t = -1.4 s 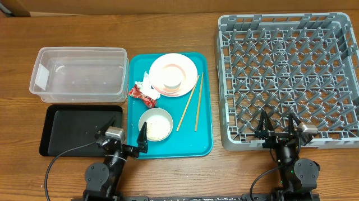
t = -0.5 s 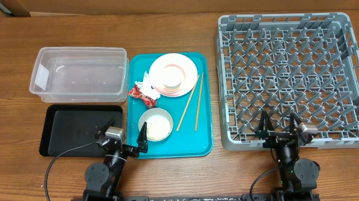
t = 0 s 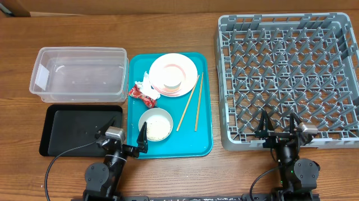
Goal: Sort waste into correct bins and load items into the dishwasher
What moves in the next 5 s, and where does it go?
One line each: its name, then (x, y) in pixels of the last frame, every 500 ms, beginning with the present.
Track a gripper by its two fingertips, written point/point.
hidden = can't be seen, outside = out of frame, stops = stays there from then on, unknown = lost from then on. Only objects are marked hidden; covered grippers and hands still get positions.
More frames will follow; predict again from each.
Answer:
robot's left gripper: (117, 117)/(145, 123) (117, 117)/(145, 123) (117, 117)/(145, 123) (117, 117)/(145, 123) (116, 117)/(145, 122) (124, 115)/(152, 127) (111, 104)/(144, 116) (139, 89)/(146, 89) (142, 76)/(159, 73) (133, 75)/(149, 71) (142, 85)/(142, 85)

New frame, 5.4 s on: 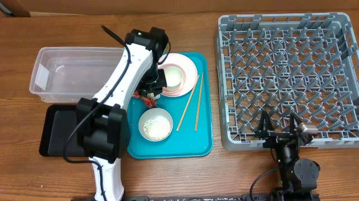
red wrapper: (142, 97) (142, 97) hidden hidden (144, 99) hidden hidden hidden (104, 80) (107, 82) hidden
robot's left gripper: (147, 96)/(154, 95) (148, 97)/(154, 96) (148, 101)/(154, 99) (150, 107)/(150, 106) (147, 106)/(147, 106) (134, 88)/(134, 88) (103, 76)/(103, 76) (103, 78)/(103, 78) (98, 86)/(108, 79) (100, 71)/(105, 67) (139, 74)/(151, 71)

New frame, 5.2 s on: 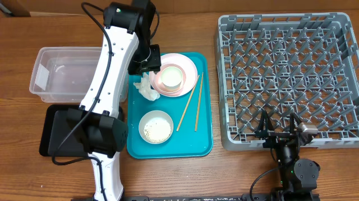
crumpled white napkin: (147, 88) (147, 88) (147, 88) (147, 88) (147, 88) (147, 88) (147, 89) (147, 91) (143, 89) (121, 72) (109, 73)
robot's left gripper: (143, 75)/(156, 73) (144, 95)/(149, 94) (132, 90)/(158, 88) (139, 89)/(152, 88) (141, 90)/(155, 89) (141, 96)/(157, 94) (144, 98)/(154, 97) (149, 98)/(149, 98) (147, 90)/(147, 90) (129, 71)/(129, 71) (100, 72)/(100, 72)

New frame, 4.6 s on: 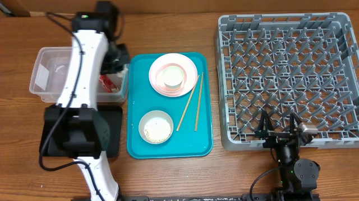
crumpled white napkin: (117, 69) (106, 74) (96, 79) hidden hidden (87, 83) stops
robot's left gripper: (119, 72)/(119, 72) (102, 76)/(102, 76) (94, 87)/(110, 79) (104, 69)/(122, 61) (138, 89)/(160, 88) (170, 112)/(190, 117) (185, 125)/(185, 125) (178, 124)/(180, 124) (170, 123)/(176, 123) (170, 129)/(176, 129) (171, 130)/(176, 130)

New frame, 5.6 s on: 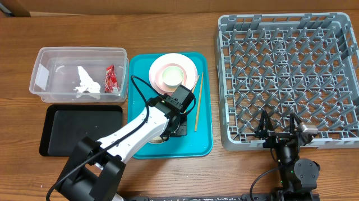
small grey bowl: (156, 127) (157, 129) (157, 129) (156, 126) (154, 122) (151, 116) (147, 115) (136, 116) (121, 117) (112, 115) (102, 112)
white rice: (157, 130) (158, 132) (158, 132) (156, 129) (155, 126) (152, 120) (148, 119) (136, 119) (119, 120) (108, 118) (97, 117)
robot's left gripper: (171, 132)/(176, 131) (173, 131)/(175, 131) (174, 131)/(174, 131) (172, 130)/(172, 130) (170, 128)/(170, 128) (167, 116)/(167, 116) (169, 116)/(169, 116) (152, 111)/(152, 111) (132, 111)/(132, 111) (121, 106)/(121, 106) (105, 101)/(106, 101)

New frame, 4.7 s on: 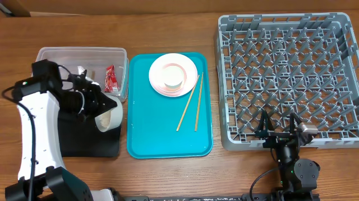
small grey bowl: (108, 114) (97, 111) (91, 111) (87, 111) (86, 106) (82, 103) (77, 105) (77, 106) (79, 105) (84, 106) (102, 106)
white rice: (104, 117) (92, 116) (89, 127) (87, 135) stops
robot's left gripper: (116, 104)/(116, 104) (98, 101)/(98, 101) (87, 107)/(87, 107) (84, 105)/(84, 105) (82, 101)/(82, 101) (79, 99)/(79, 99) (72, 103)/(72, 103) (71, 101)/(71, 101) (72, 101)/(72, 101) (77, 105)/(77, 105) (103, 92)/(103, 92)

